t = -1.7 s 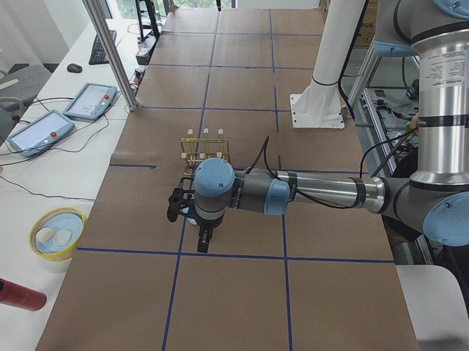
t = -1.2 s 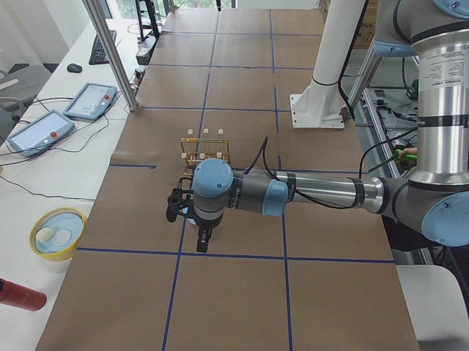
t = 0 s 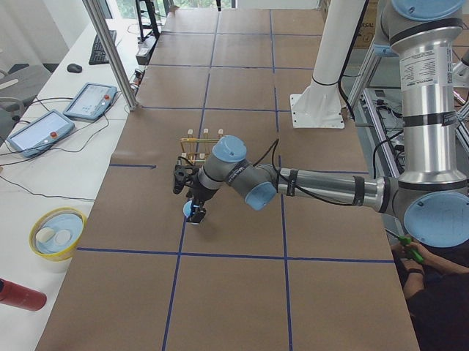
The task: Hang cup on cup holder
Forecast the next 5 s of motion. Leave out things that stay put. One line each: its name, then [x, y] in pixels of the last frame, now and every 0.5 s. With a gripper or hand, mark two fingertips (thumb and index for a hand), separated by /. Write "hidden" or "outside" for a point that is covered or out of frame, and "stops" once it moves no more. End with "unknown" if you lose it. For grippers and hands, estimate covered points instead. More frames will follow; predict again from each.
human hand on the right: [405, 243]/[394, 248] [408, 245]/[400, 249] [411, 246]/[405, 250] [412, 245]/[406, 249] [410, 243]/[405, 247] [409, 241]/[404, 246] [408, 241]/[403, 246] [409, 240]/[404, 245] [410, 240]/[404, 245] [406, 246]/[400, 251] [403, 250]/[397, 255]
robot's left gripper: [188, 223]/[189, 200] [194, 213]/[192, 191] [204, 209]/[199, 188] [211, 217]/[205, 197] [211, 221]/[205, 202] [207, 217]/[201, 199] [205, 219]/[199, 201] [202, 218]/[196, 201] [201, 222]/[195, 205] [201, 227]/[195, 210] [197, 227]/[191, 210]

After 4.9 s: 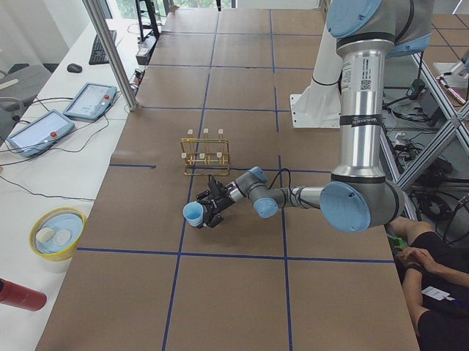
light blue cup: [193, 214] [190, 212] [187, 210] [185, 201] [185, 181] [190, 167] [199, 155] [208, 144] [214, 142] [218, 143] [221, 143]
human hand on the left: [412, 255]/[402, 253] [412, 255]/[403, 252] [412, 254]/[403, 251] [414, 253]/[405, 250] [419, 251]/[410, 249] [421, 252]/[412, 249] [422, 253]/[412, 249] [424, 254]/[413, 249] [424, 256]/[414, 251] [424, 257]/[415, 253] [424, 258]/[416, 254]
human hand on the right: [402, 251]/[396, 256] [404, 247]/[399, 252] [406, 243]/[401, 248] [408, 242]/[403, 246] [411, 245]/[406, 247] [412, 246]/[407, 248] [413, 246]/[407, 247] [414, 246]/[407, 247] [414, 244]/[407, 246] [413, 242]/[407, 245] [413, 239]/[407, 243]
robot's left gripper: [198, 227]/[192, 210] [195, 227]/[188, 210] [190, 226]/[184, 213] [178, 210]/[173, 195] [180, 192]/[175, 175] [186, 176]/[178, 161] [196, 156]/[186, 147] [206, 143]/[197, 142] [210, 134]/[203, 141] [215, 138]/[211, 150] [216, 137]/[214, 149]

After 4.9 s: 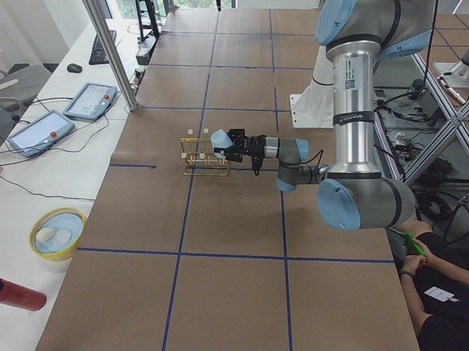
light blue cup: [221, 143] [222, 143] [222, 143] [222, 143] [220, 145] [219, 147] [218, 149] [218, 153] [218, 156] [219, 159] hidden
robot's left gripper: [216, 137]/[213, 149] [216, 138]/[214, 150] [218, 136]/[216, 147] [216, 139]/[215, 150] [215, 140]/[213, 151] [213, 141]/[211, 152] [212, 142]/[211, 153] [214, 138]/[212, 153] [211, 128]/[206, 141] [206, 120]/[197, 123] [201, 128]/[191, 120]

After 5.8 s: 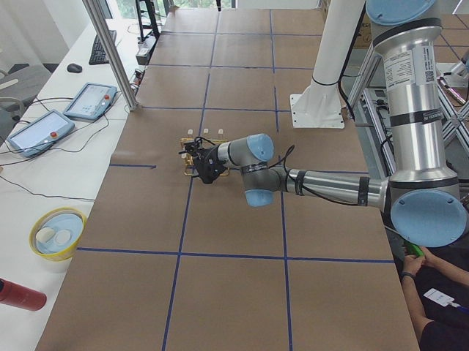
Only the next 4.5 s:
robot's left gripper: [193, 172]/[182, 151] [187, 199]/[177, 175] [192, 226]/[186, 201] [199, 247]/[199, 222] [209, 261]/[215, 235] [217, 247]/[224, 222] [221, 249]/[228, 224] stops

